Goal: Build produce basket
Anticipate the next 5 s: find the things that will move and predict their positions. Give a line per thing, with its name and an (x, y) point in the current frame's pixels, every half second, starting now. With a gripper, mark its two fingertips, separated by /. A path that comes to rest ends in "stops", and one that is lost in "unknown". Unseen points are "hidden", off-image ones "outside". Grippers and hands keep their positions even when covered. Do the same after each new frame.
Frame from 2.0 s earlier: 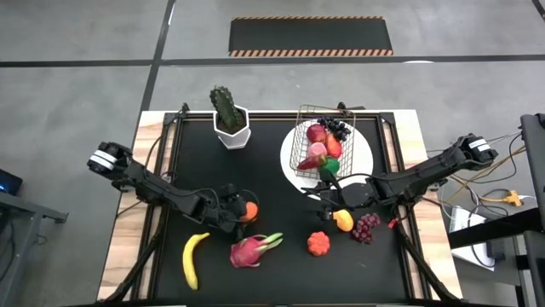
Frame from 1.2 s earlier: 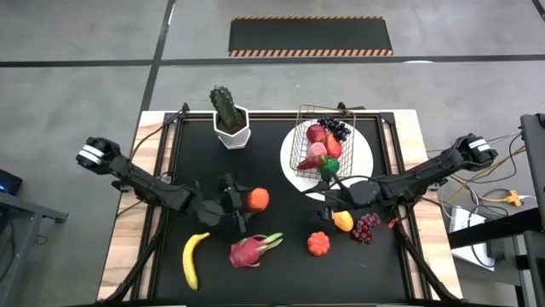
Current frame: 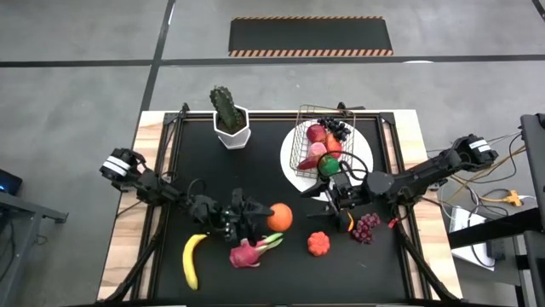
orange: (279, 217) (283, 230) (280, 236) (279, 236) (284, 215) (300, 169) (311, 143) (309, 140) stops
left gripper: (274, 211)/(271, 224) (278, 227)/(273, 235) (276, 232)/(271, 240) (275, 229)/(269, 241) (273, 208)/(273, 227) (265, 180)/(277, 200) (251, 168)/(267, 188) (241, 159)/(258, 180) stops
right gripper: (300, 195)/(307, 217) (292, 211)/(307, 235) (283, 221)/(301, 244) (281, 222)/(296, 241) (284, 203)/(292, 220) (299, 160)/(302, 179) (309, 136)/(311, 152) (306, 132)/(308, 150) stops

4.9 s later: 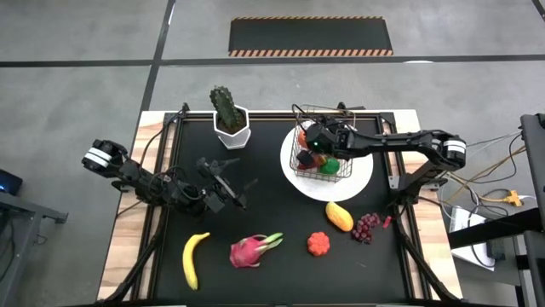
right gripper: (305, 130)/(307, 148) (305, 130)/(307, 148) (305, 130)/(307, 148) (305, 130)/(307, 148) (306, 130)/(307, 148) (305, 130)/(307, 148) (305, 130)/(307, 148) (309, 126)/(311, 150) (322, 155)/(323, 180) (327, 194)/(332, 218) (330, 208)/(341, 226)

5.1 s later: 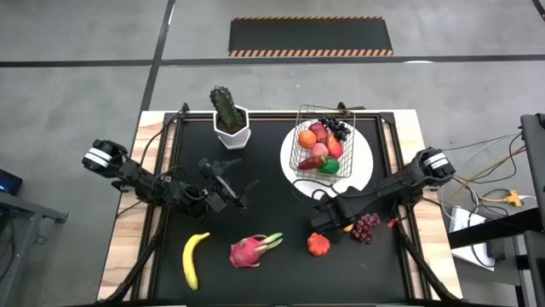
yellow mango: (340, 217) hidden hidden (298, 203) (294, 199) stops
left gripper: (242, 159)/(259, 180) (242, 159)/(259, 180) (243, 161)/(259, 183) (253, 174)/(263, 201) (272, 190)/(275, 218) (288, 189)/(293, 213) (291, 189)/(296, 210) (291, 189)/(295, 206) stops
right gripper: (330, 209)/(343, 227) (330, 211)/(343, 222) (319, 206)/(327, 218) (302, 196)/(302, 213) (301, 194)/(299, 211) (301, 194)/(299, 211) (304, 185)/(302, 205) (308, 174)/(306, 197) (312, 163)/(310, 190) (314, 153)/(313, 177) (314, 154)/(313, 174)

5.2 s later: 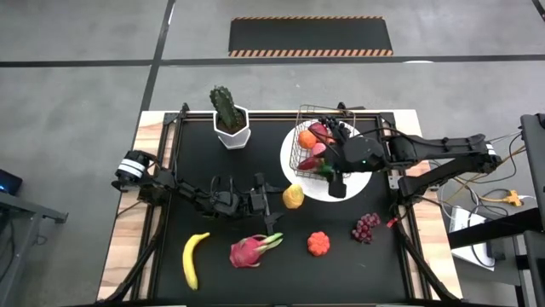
yellow mango: (293, 196) (293, 196) (294, 193) (295, 191) (299, 179) (306, 153) (306, 147) (303, 150) (303, 150) (305, 154) (305, 155)
right gripper: (313, 155)/(313, 174) (300, 173)/(307, 194) (293, 179)/(299, 200) (296, 178)/(298, 196) (299, 168)/(299, 184) (305, 146)/(304, 159) (306, 140)/(303, 152) (305, 138)/(300, 154) (295, 142)/(300, 158) (302, 142)/(304, 160) (308, 140)/(313, 161)

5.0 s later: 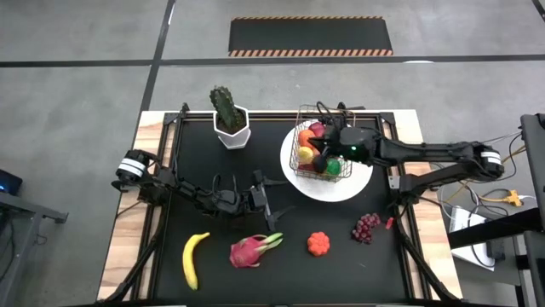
small red-orange pumpkin: (318, 244) (318, 244) (318, 244) (318, 244) (316, 241) (314, 238) (311, 231) (310, 222) (310, 208) (312, 179) (313, 150)
left gripper: (288, 182)/(296, 206) (288, 182)/(296, 206) (288, 182)/(296, 206) (288, 182)/(296, 206) (288, 182)/(296, 206) (288, 182)/(296, 206) (288, 182)/(296, 206) (288, 182)/(296, 206) (284, 180)/(292, 205) (274, 175)/(281, 200) (263, 169)/(270, 195)
right gripper: (308, 140)/(313, 161) (319, 166)/(312, 189) (328, 210)/(324, 224) (318, 229)/(324, 252) (314, 228)/(321, 250) (311, 228)/(317, 248) (308, 223)/(314, 242) (307, 214)/(312, 233) (307, 200)/(312, 219) (309, 171)/(311, 189) (311, 142)/(311, 160)

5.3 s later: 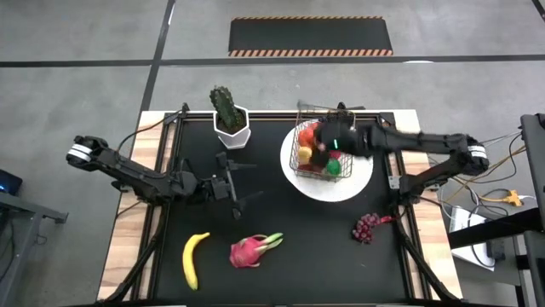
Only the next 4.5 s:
small red-orange pumpkin: (313, 133) (315, 120) stops
yellow banana: (191, 258) (191, 258) (191, 258) (191, 258) (191, 258) (191, 258) (190, 257) (190, 255) (189, 253) (230, 230)
left gripper: (257, 165)/(264, 193) (258, 169)/(264, 196) (260, 177)/(264, 204) (263, 198)/(262, 223) (227, 229)/(212, 249) (202, 246)/(183, 256) (199, 248)/(182, 253) (196, 247)/(182, 251) (193, 246)/(182, 248) (231, 224)/(225, 234)
right gripper: (313, 125)/(311, 142) (316, 112)/(310, 129) (313, 112)/(307, 131) (318, 133)/(315, 162) (316, 176)/(318, 204) (314, 182)/(320, 210) (313, 183)/(318, 210) stops

